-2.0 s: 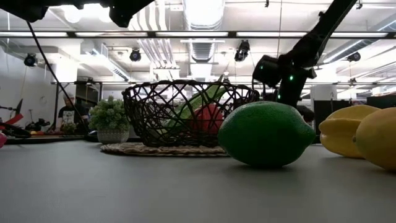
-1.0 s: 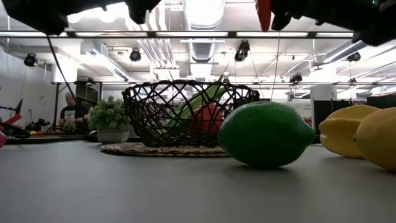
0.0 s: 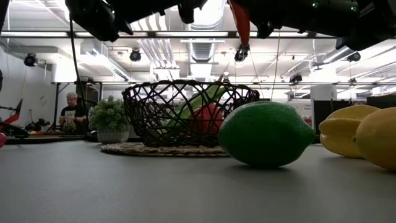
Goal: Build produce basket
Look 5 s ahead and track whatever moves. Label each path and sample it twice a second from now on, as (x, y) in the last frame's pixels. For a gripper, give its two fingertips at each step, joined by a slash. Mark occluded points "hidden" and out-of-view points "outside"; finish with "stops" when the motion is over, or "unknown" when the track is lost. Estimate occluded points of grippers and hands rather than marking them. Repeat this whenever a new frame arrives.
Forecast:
orange carrot: (241, 19) (216, 39) (191, 60) (169, 80) (160, 94) (160, 104) (163, 115) stops
robot's left gripper: outside outside (192, 36)/(198, 33) (163, 64)/(170, 62) (153, 76)/(161, 74) (149, 80)/(163, 77) (151, 61)/(165, 60) (162, 2)/outside (158, 2)/outside outside outside
robot's right gripper: outside outside/(228, 3) (235, 18)/(239, 29) (239, 25)/(244, 34) (238, 27)/(243, 36) (238, 27)/(243, 37) (239, 31)/(243, 41) (230, 28)/(238, 39) (269, 72)/(280, 71) (306, 109)/(318, 107) (316, 138)/(324, 132)

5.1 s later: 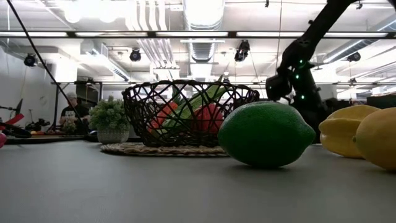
dark purple eggplant: (311, 136) (311, 136) (309, 111) (287, 57) (255, 14) (230, 5) (215, 8) (215, 8) (208, 16) (181, 34) (158, 63)
robot's left gripper: outside outside outside outside outside outside (211, 4)/outside (214, 12)/(220, 6) (210, 21)/(215, 18) (167, 43)/(169, 43) (142, 62)/(139, 60)
robot's right gripper: (318, 141)/(326, 135) (317, 144)/(320, 142) (300, 113)/(301, 113) (276, 50)/(276, 51) outside outside outside outside outside outside/(252, 12) (261, 4)/(259, 19)

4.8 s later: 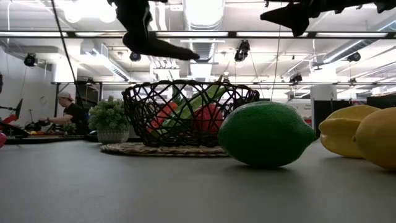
dark purple eggplant: (158, 48) (158, 85) (155, 104) (152, 111) (150, 115) stops
red grape bunch: (1, 140) (1, 140) (1, 140) (1, 140) (1, 140) (1, 140) (1, 140) (2, 140) (2, 140) (7, 128) (30, 70)
robot's left gripper: (146, 51)/(144, 50) (142, 87)/(139, 86) (142, 92)/(138, 91) (141, 91)/(134, 90) (173, 37)/(172, 31) outside outside outside outside outside (16, 58)/(16, 58)
robot's right gripper: outside/(261, 14) (256, 20)/(255, 33) (255, 24)/(254, 36) (255, 24)/(254, 36) (255, 23)/(254, 34) (256, 24)/(254, 34) (256, 25)/(254, 34) (257, 29)/(255, 38) stops

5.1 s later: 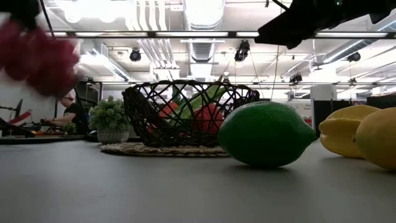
red grape bunch: (35, 58) hidden (191, 12) (187, 52) (183, 91) (191, 127) stops
yellow starfruit: (354, 131) (354, 131) (354, 131) (354, 131) (354, 131) (354, 131) (354, 131) (354, 131) (354, 131) (354, 131) (327, 114)
robot's left gripper: (40, 30)/(39, 29) outside outside (180, 70)/(181, 70) (180, 77)/(181, 77) (174, 82)/(181, 82) (179, 44)/(184, 43) (173, 15)/(176, 11) (171, 14)/(173, 11) (171, 14)/(173, 12) (170, 17)/(172, 15)
robot's right gripper: (257, 31)/(255, 38) (257, 30)/(254, 37) (258, 34)/(256, 41) (259, 38)/(257, 44) (259, 38)/(257, 45) (259, 38)/(257, 46) (265, 19)/(261, 40) (298, 54)/(305, 74) (335, 89)/(347, 95) (349, 110)/(356, 113) (344, 122)/(345, 123)

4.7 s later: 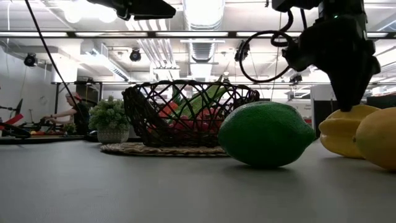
yellow starfruit: (354, 131) (309, 102) (263, 73) (218, 43) (221, 72) (224, 101) (226, 112) stops
robot's left gripper: (171, 15)/(173, 12) (169, 13)/(170, 12) (156, 6)/(157, 5) outside outside outside outside outside outside outside outside
robot's right gripper: (344, 114)/(349, 116) (345, 118)/(346, 118) (307, 43)/(307, 44) (225, 33)/(225, 33) (230, 77)/(230, 77) (223, 85)/(228, 85) (224, 66)/(232, 69) (249, 28)/(261, 49) (304, 41)/(290, 62) (308, 65)/(278, 75) outside

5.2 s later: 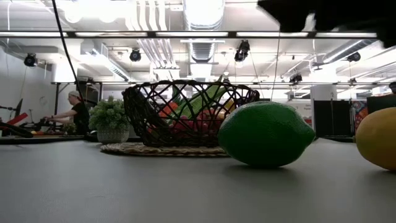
green lime: (265, 134) (265, 134) (265, 134) (265, 134) (265, 134) (265, 134) (268, 100) (259, 37) (221, 5) (198, 2) (194, 3)
robot's left gripper: outside outside outside (255, 75)/(262, 79) (257, 95)/(265, 100) (258, 105)/(266, 109) (259, 94)/(264, 96) (254, 10)/(259, 3) outside outside outside
robot's right gripper: outside/(259, 2) (293, 6)/(274, 16) (309, 1)/(287, 15) (310, 2)/(287, 17) (310, 6)/(287, 20) (309, 6)/(287, 20) (309, 7)/(287, 22) (309, 10)/(286, 25) outside/(279, 16) outside outside

